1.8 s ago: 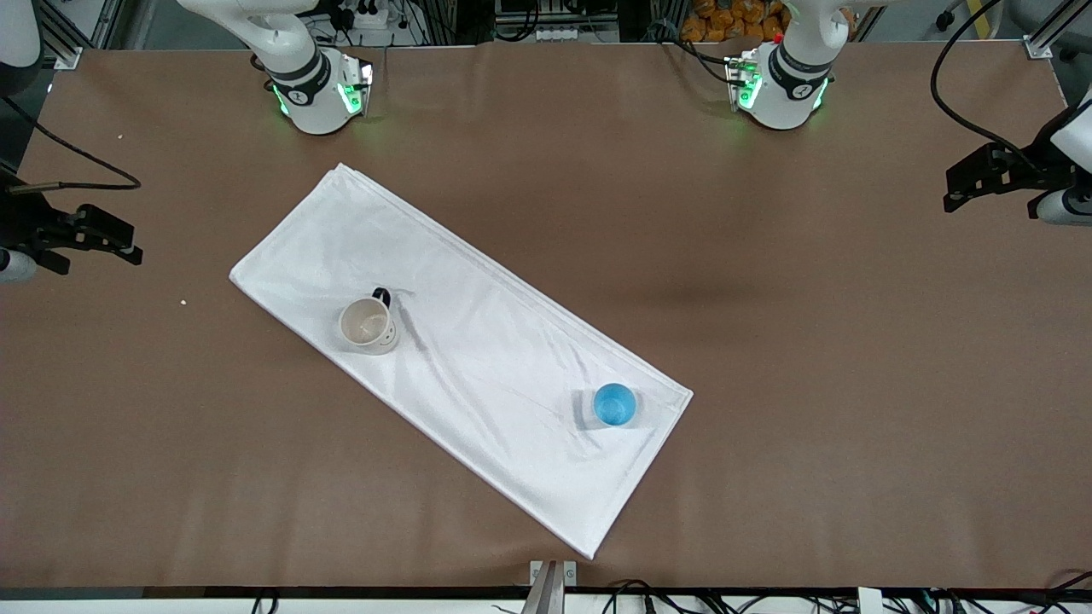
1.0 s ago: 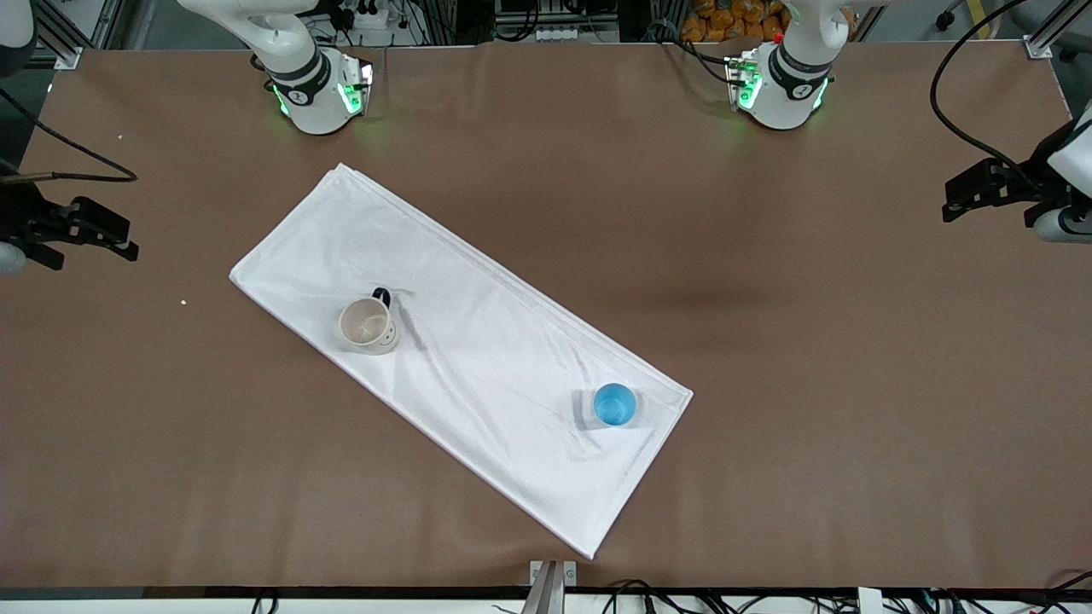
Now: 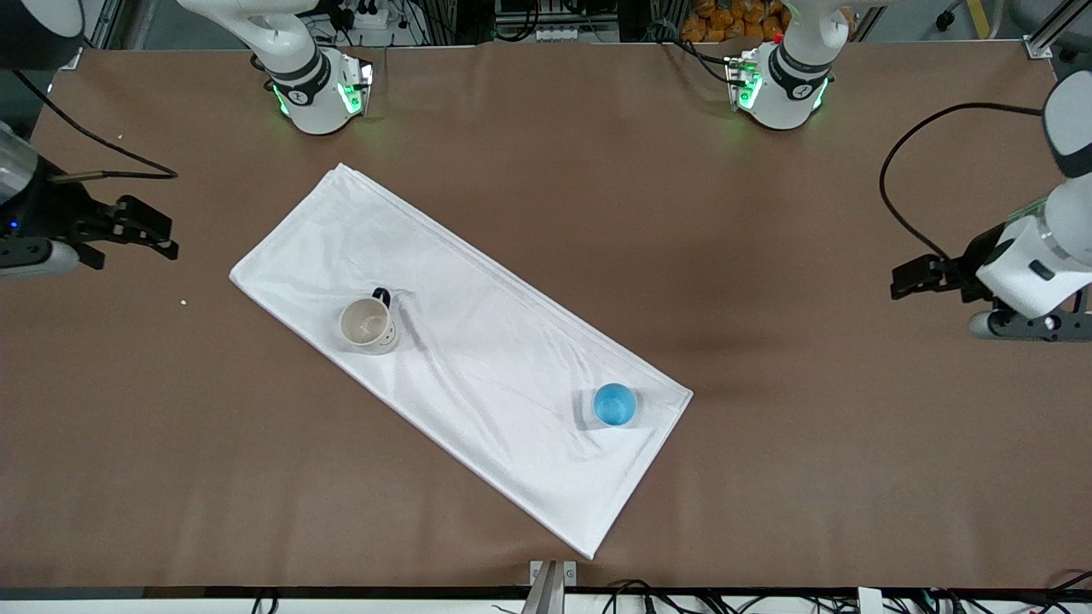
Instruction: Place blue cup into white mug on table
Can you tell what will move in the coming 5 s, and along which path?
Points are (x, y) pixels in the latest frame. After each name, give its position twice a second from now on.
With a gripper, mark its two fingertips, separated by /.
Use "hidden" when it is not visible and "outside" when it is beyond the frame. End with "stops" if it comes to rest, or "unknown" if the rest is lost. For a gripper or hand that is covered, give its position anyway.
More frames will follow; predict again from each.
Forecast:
white mug: (369, 324) (369, 324) (369, 324) (369, 324) (369, 324) (369, 324) (369, 324) (368, 327) (374, 330) (408, 328) (481, 294)
blue cup: (614, 404) (614, 404) (614, 404) (614, 404) (614, 404) (614, 404) (614, 404) (617, 397) (629, 391) (663, 390) (682, 364)
robot's left gripper: (895, 295)/(960, 296) (836, 331)/(896, 331) (752, 362)/(805, 355) (689, 380)/(739, 370) (651, 399)/(697, 387) (626, 397)/(670, 386) (619, 392)/(662, 381) (620, 392)/(651, 383) (630, 393)/(632, 392) (693, 385)/(695, 384) (701, 360)/(703, 359)
robot's right gripper: (107, 262)/(175, 253) (213, 286)/(273, 281) (286, 309)/(337, 303) (330, 303)/(377, 296) (340, 296)/(385, 288) (342, 291)/(386, 286) (353, 293)/(385, 290) (363, 295)/(373, 294) (364, 304)/(373, 303) (415, 294)/(425, 294) (495, 256)/(505, 257)

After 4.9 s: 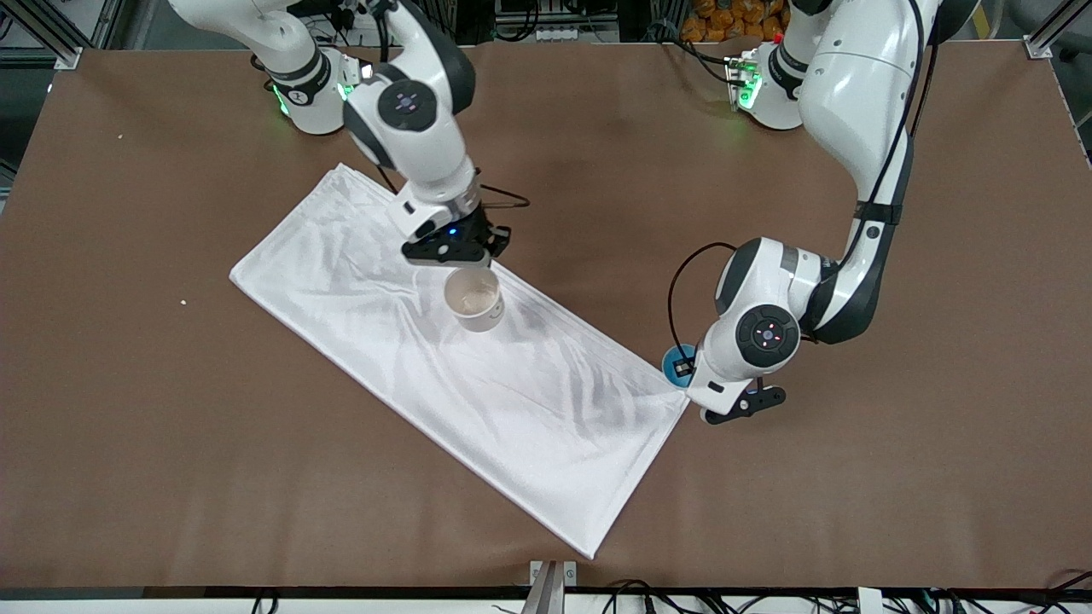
white mug: (473, 297) (539, 275) (566, 271) (580, 271) stops
blue cup: (682, 365) (681, 358) (680, 356) (679, 355) (679, 354) (679, 353) (677, 350) (655, 329) (602, 292) (581, 269) (579, 270)
robot's left gripper: (701, 362)/(703, 361) (701, 357)/(703, 356) (700, 355)/(702, 354) (700, 354)/(702, 354) (700, 354)/(702, 353) (700, 351)/(702, 350) (696, 346)/(698, 346) (667, 321)/(669, 320) (615, 283)/(617, 283) (599, 261)/(601, 261) (597, 261)/(599, 260)
robot's right gripper: (485, 259)/(495, 260) (548, 245)/(558, 246) (573, 242)/(582, 244) (587, 243)/(596, 245) (586, 247)/(595, 248) (585, 243)/(615, 249) (565, 212)/(613, 222) (511, 189)/(567, 195) (406, 197)/(470, 201) (256, 246)/(326, 245) (136, 274)/(210, 267)

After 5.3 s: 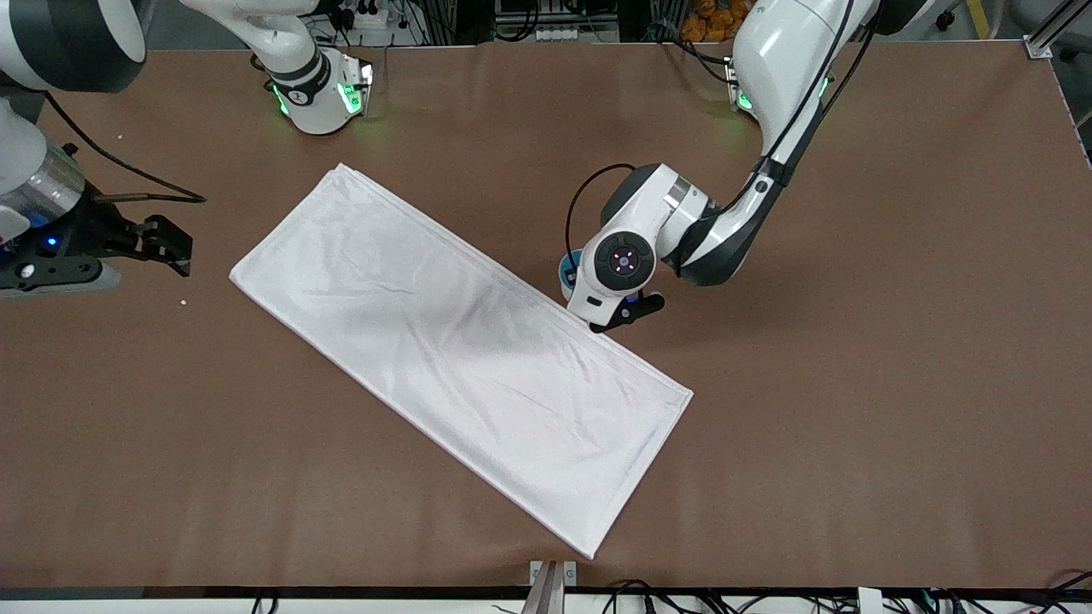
robot's left gripper: (597, 269)/(599, 268) (592, 276)/(594, 275) (588, 280)/(590, 280) (594, 272)/(596, 271) (599, 263)/(601, 263) (593, 267)/(604, 263) (579, 279)/(619, 264) (684, 326)/(734, 316) (806, 344)/(859, 338) (885, 302)/(946, 298) (899, 261)/(966, 252)
robot's right gripper: (101, 276)/(176, 271) (93, 275)/(163, 270) (54, 275)/(126, 270) (54, 274)/(126, 268) (55, 274)/(128, 268) (56, 274)/(128, 268) (56, 274)/(129, 268) (57, 274)/(130, 268) (58, 274)/(131, 268) (60, 267)/(133, 260) (53, 255)/(127, 249)

